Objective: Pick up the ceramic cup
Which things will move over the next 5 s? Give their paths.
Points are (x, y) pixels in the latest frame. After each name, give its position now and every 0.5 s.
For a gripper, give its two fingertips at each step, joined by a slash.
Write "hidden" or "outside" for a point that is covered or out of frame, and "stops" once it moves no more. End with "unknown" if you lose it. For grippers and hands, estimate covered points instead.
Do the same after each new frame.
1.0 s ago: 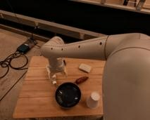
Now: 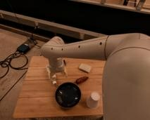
robot's right gripper: (52, 79)/(67, 77) (52, 79)/(67, 77) (52, 79)/(67, 77) (52, 79)/(67, 77) (52, 79)/(67, 77) (58, 76)/(73, 75) (70, 73)/(84, 74) (77, 76)/(91, 78) (82, 82)/(96, 86) (86, 88)/(101, 93) (88, 92)/(103, 97)

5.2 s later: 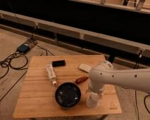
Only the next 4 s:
white cup: (93, 100) (92, 100) (93, 99) (93, 97) (82, 91) (72, 89) (69, 90) (70, 91) (69, 93)
robot's right gripper: (87, 93)/(102, 98) (87, 95)/(99, 100) (93, 98)/(95, 98) (94, 94)/(95, 94) (81, 86)/(82, 86) (71, 86)/(72, 86) (66, 87)/(73, 86) (62, 88)/(78, 87) (62, 88)/(78, 87)

